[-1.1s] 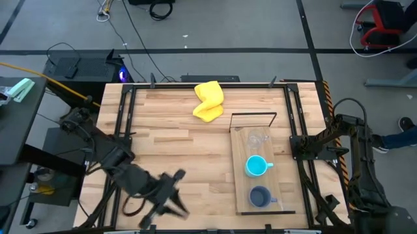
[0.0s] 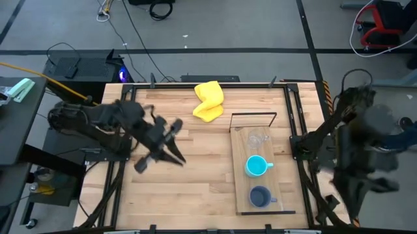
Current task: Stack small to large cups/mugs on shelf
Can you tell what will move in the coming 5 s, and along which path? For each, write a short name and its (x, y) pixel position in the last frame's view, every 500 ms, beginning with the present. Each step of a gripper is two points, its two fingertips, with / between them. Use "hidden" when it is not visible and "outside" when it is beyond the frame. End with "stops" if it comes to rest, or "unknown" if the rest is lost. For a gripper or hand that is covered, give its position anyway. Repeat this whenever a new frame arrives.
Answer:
robot's left gripper: (186, 165)/(184, 167) (163, 133)/(161, 136) (140, 129)/(138, 132) (123, 130)/(122, 132) (137, 133)/(135, 135) (145, 136)/(144, 138) (146, 136)/(145, 139) (152, 134)/(151, 137) (159, 136)/(158, 138) (161, 131)/(160, 133) (162, 129)/(162, 131)
robot's right gripper: (353, 223)/(352, 222) (351, 158)/(350, 157) (343, 134)/(342, 134) (347, 127)/(346, 127) (336, 137)/(336, 137) (301, 150)/(301, 150) (286, 138)/(286, 138) (274, 133)/(274, 132) (267, 138)/(267, 137) (261, 134)/(260, 134) (259, 132)/(259, 131)

